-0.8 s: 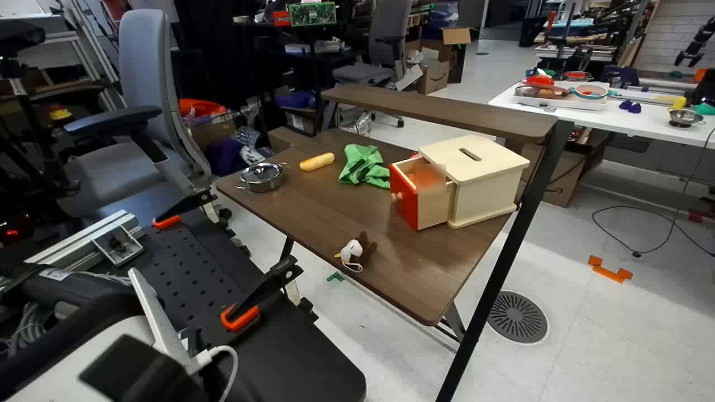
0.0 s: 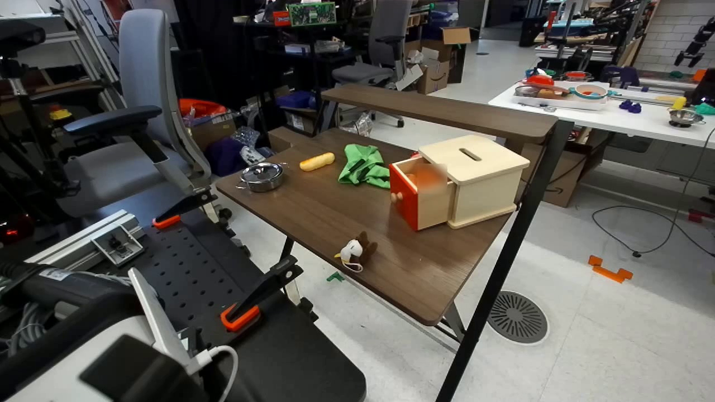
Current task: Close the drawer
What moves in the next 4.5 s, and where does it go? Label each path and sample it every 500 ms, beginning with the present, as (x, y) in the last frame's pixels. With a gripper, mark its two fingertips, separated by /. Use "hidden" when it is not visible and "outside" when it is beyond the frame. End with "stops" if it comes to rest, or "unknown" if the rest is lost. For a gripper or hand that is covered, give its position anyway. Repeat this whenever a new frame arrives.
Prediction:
wooden drawer with red front: (425, 192) (425, 192) (425, 192) (425, 192) (425, 192) (425, 192) (425, 192) (427, 191) (436, 189) (444, 187)
gripper: outside outside (283, 45)/(244, 25) (342, 117)/(304, 99) (367, 157)/(339, 137) (381, 179)/(360, 155) (388, 194)/(369, 169) (396, 204)/(379, 178) (409, 205)/(391, 179) (423, 205)/(405, 179)

